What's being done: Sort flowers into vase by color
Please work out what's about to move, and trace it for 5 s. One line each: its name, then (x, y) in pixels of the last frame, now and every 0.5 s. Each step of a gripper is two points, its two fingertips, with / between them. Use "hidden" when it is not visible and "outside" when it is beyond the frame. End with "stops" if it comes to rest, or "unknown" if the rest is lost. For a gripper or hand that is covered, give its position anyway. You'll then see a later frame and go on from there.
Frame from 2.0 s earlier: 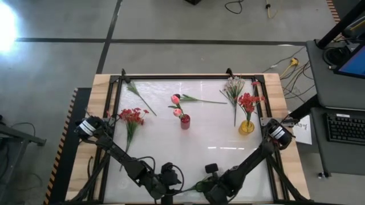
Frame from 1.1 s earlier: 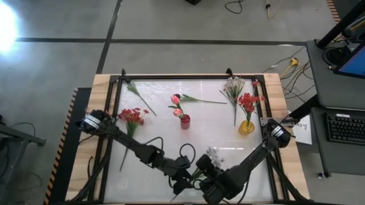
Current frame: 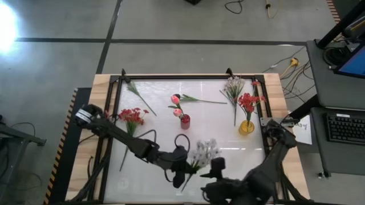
pale lilac-white flower bunch: (201, 159) (189, 150) (173, 163) (176, 156) (180, 148) (185, 135) (198, 102) (202, 88) (198, 86) (193, 90) (190, 93)
robot's left gripper: (196, 171)/(196, 171) (190, 164)/(190, 164) (185, 175)/(185, 175) (184, 176)/(184, 176) (187, 167)/(186, 171) (170, 160)/(170, 167) (168, 149)/(170, 154) (170, 128)/(172, 131) (169, 113)/(171, 116) stops
robot's right gripper: (202, 187)/(202, 176) (206, 180)/(208, 168) (187, 181)/(189, 169) (181, 177)/(183, 165) (177, 167)/(178, 164) (190, 141)/(190, 141) (197, 114)/(197, 114) (196, 92)/(196, 92) (190, 95)/(190, 95) (188, 96)/(188, 96) (185, 100)/(185, 100)

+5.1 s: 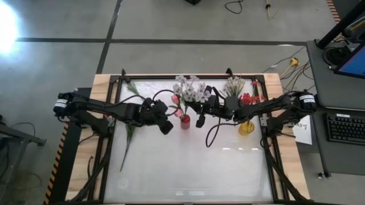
pale lilac-white flower bunch: (190, 94) (185, 99) (184, 102) (184, 104) (187, 103) stops
robot's left gripper: (166, 111)/(168, 114) (161, 110)/(163, 112) (160, 109)/(162, 111) (160, 109)/(162, 111) (159, 108)/(161, 110) (160, 107)/(162, 109) (160, 107)/(163, 109) (161, 106)/(163, 108) (160, 103)/(162, 105) (159, 100)/(161, 103) (150, 98)/(152, 101)
robot's right gripper: (185, 100)/(185, 100) (181, 105)/(181, 105) (180, 108)/(181, 108) (181, 110)/(181, 110) (184, 111)/(185, 105) (190, 112)/(191, 105) (194, 113)/(195, 105) (201, 115)/(202, 104) (214, 74)/(221, 67) (224, 63)/(233, 61) (226, 83)/(235, 81)

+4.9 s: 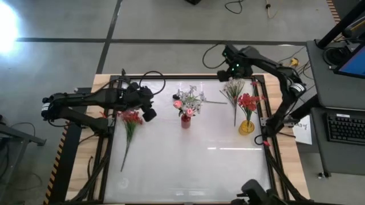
cream-white flower bunch: (233, 95) (232, 93) (231, 91) (227, 81) (220, 57) (222, 66) (229, 96) (213, 102) (196, 109) (205, 109) (207, 99)
robot's left gripper: (151, 99)/(153, 101) (148, 97)/(150, 100) (153, 97)/(155, 99) (155, 97)/(157, 99) (162, 116)/(163, 119) (166, 121)/(167, 124) (167, 116)/(168, 119) (172, 115)/(172, 118) (172, 120)/(172, 123) (173, 120)/(172, 122) (176, 117)/(175, 120)
robot's right gripper: (225, 79)/(235, 77) (231, 93)/(239, 92) (232, 96)/(235, 95) (217, 70)/(217, 70) (209, 58)/(209, 58) (217, 61)/(217, 60) (217, 105)/(217, 104) (194, 110)/(194, 110) (185, 118)/(185, 118) (200, 113)/(200, 113) (201, 101)/(201, 101)

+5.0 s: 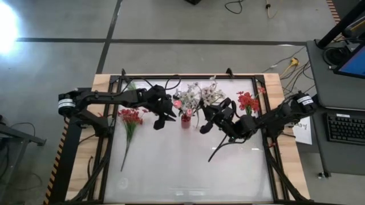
cream-white flower bunch: (207, 99) (203, 100) (198, 103) (193, 108) (193, 111) (194, 114) (186, 113) stops
robot's left gripper: (176, 117)/(175, 120) (178, 114)/(178, 117) (183, 113)/(183, 116) (184, 113)/(184, 116) (184, 113)/(184, 116) (184, 113)/(184, 116) (178, 109)/(178, 111) (166, 103)/(167, 105) (153, 98)/(155, 100) (151, 94)/(153, 96) (149, 92)/(152, 94)
robot's right gripper: (201, 101)/(201, 101) (197, 102)/(197, 102) (194, 105)/(194, 105) (190, 111)/(190, 111) (190, 114)/(190, 114) (190, 116)/(192, 113) (185, 116)/(190, 109) (187, 117)/(194, 110) (184, 119)/(192, 110) (190, 123)/(197, 115) (202, 128)/(208, 120)

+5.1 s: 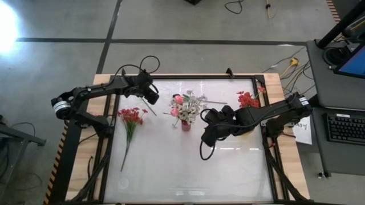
black tulip: (137, 93) (137, 93) (137, 93) (137, 93) (137, 93) (144, 83) (151, 74) (154, 91) (156, 108) (159, 110) (163, 109)
robot's left gripper: (148, 91)/(151, 93) (133, 91)/(136, 91) (136, 92)/(139, 91) (133, 90)/(138, 88) (133, 91)/(138, 90) (141, 92)/(141, 92) (153, 73)/(153, 73) (150, 92)/(150, 92) (155, 112)/(155, 112) (160, 114)/(160, 114) (162, 110)/(161, 112)
robot's right gripper: (205, 128)/(211, 121) (206, 129)/(211, 122) (206, 129)/(211, 122) (206, 130)/(211, 123) (206, 130)/(211, 123) (204, 133)/(210, 126) (190, 124)/(193, 115) (171, 107)/(175, 97) (157, 113)/(161, 99) (158, 111)/(160, 105) (160, 110)/(160, 110)

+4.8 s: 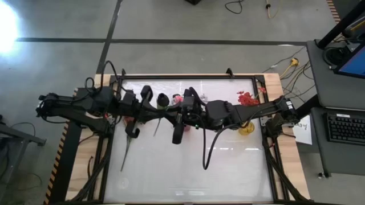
black tulip: (161, 109) (190, 110) (238, 108) (251, 104) (250, 107) (249, 111) (247, 117) (245, 120) stops
robot's left gripper: (164, 115)/(164, 115) (150, 105)/(149, 112) (140, 98)/(139, 106) (146, 98)/(147, 106) (148, 98)/(149, 105) (151, 97)/(152, 105) (142, 92)/(143, 100) (136, 88)/(137, 96) (137, 93)/(139, 100) (137, 100)/(138, 105) (137, 103)/(138, 106)
robot's right gripper: (158, 110)/(159, 109) (180, 113)/(180, 113) (247, 104)/(247, 104) (246, 107)/(246, 107) (248, 105)/(248, 105) (247, 107)/(247, 107) (246, 118)/(248, 116) (249, 129)/(253, 122) (237, 113)/(241, 106) (212, 86)/(220, 79) (213, 65)/(219, 59)

